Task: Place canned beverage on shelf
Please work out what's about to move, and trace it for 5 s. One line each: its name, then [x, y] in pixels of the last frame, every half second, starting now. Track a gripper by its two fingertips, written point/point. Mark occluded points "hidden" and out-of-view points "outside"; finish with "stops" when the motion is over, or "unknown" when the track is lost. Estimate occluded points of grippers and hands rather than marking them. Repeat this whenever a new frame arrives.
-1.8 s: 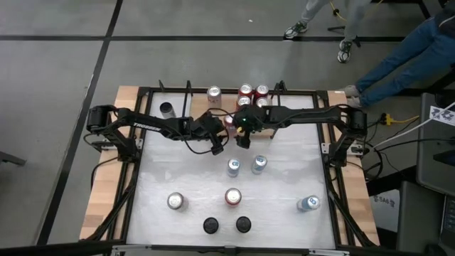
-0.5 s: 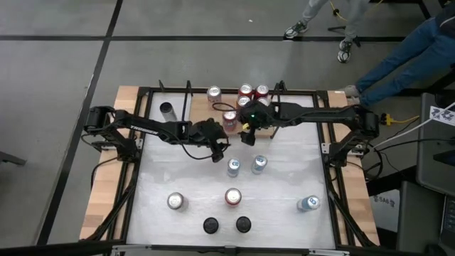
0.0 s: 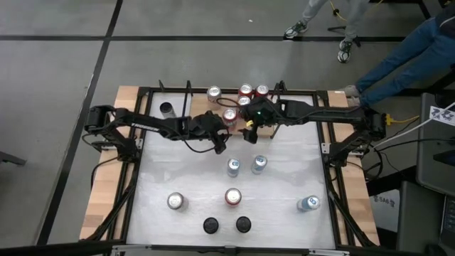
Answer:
red soda can: [230, 119] [230, 117] [229, 112] [228, 108] [228, 107] [228, 107] [228, 105] [228, 103] stops
robot's left gripper: [229, 128]/[232, 134] [231, 125]/[234, 131] [229, 117]/[232, 123] [227, 113]/[231, 119] [230, 121]/[233, 127] [228, 117]/[231, 123] [229, 110]/[232, 115] [228, 104]/[232, 109] [229, 105]/[233, 110] [225, 97]/[229, 103] [223, 95]/[227, 101]

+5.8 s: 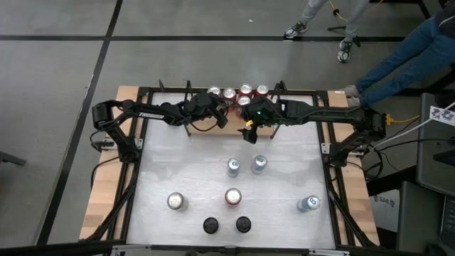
robot's left gripper: [225, 102]/[229, 107] [229, 102]/[233, 108] [230, 109]/[233, 116] [214, 118]/[215, 125] [204, 124]/[205, 133] [198, 153]/[195, 166] [183, 178]/[186, 187] [166, 178]/[178, 186] [169, 195]/[187, 199] [168, 200]/[187, 202] [169, 201]/[188, 204]

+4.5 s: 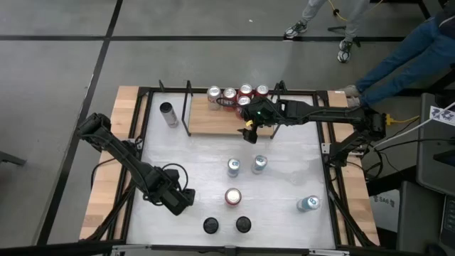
silver soda can: hidden hidden hidden hidden hidden [187, 179] [199, 142] [206, 121] [208, 115] stops
robot's left gripper: [168, 200]/[187, 202] [169, 201]/[188, 204] [169, 201]/[188, 203] [168, 204]/[188, 202] [171, 204]/[185, 203] [183, 181]/[194, 187] [199, 143]/[203, 154] [200, 112]/[200, 125] [204, 108]/[203, 121] [205, 110]/[204, 123] [209, 107]/[209, 121]

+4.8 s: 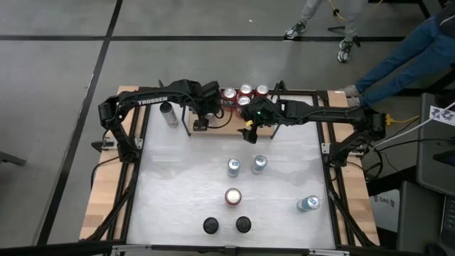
robot's left gripper: [208, 108]/[207, 122] [211, 104]/[211, 118] [211, 98]/[212, 113] [211, 99]/[212, 114] [208, 100]/[210, 116] [200, 107]/[203, 123] [199, 115]/[202, 132] stops
robot's right gripper: [238, 129]/[243, 113] [238, 129]/[243, 113] [238, 129]/[243, 113] [238, 129]/[243, 113] [238, 130]/[243, 113] [235, 141]/[238, 123] [245, 149]/[247, 129] [260, 159]/[259, 139] [262, 163]/[259, 144] stops

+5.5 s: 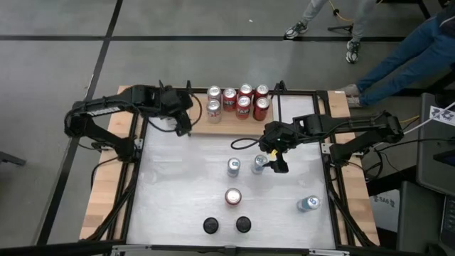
robot's left gripper: [184, 104]/[191, 119] [160, 92]/[173, 101] [154, 92]/[170, 96] [154, 98]/[169, 102] [154, 98]/[171, 102] [154, 104]/[173, 105] [158, 109]/[176, 109] stops

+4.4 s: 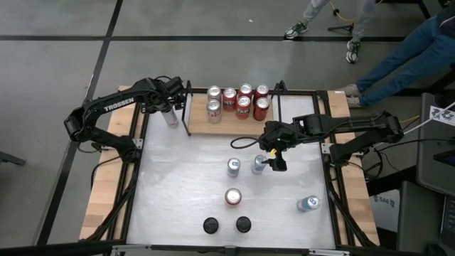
clear bottle with black cap: [169, 115] [169, 115] [169, 115] [169, 115] [167, 113] [164, 125] [173, 146] [188, 148] [197, 127] [196, 100] [199, 94]
robot's left gripper: [159, 109]/[176, 107] [161, 109]/[175, 107] [162, 110]/[175, 108] [163, 110]/[174, 109] [161, 107]/[172, 109] [162, 111]/[170, 116] [167, 135]/[171, 143] [186, 143]/[189, 151] [197, 112]/[198, 123] [193, 87]/[194, 98] [197, 82]/[198, 92]

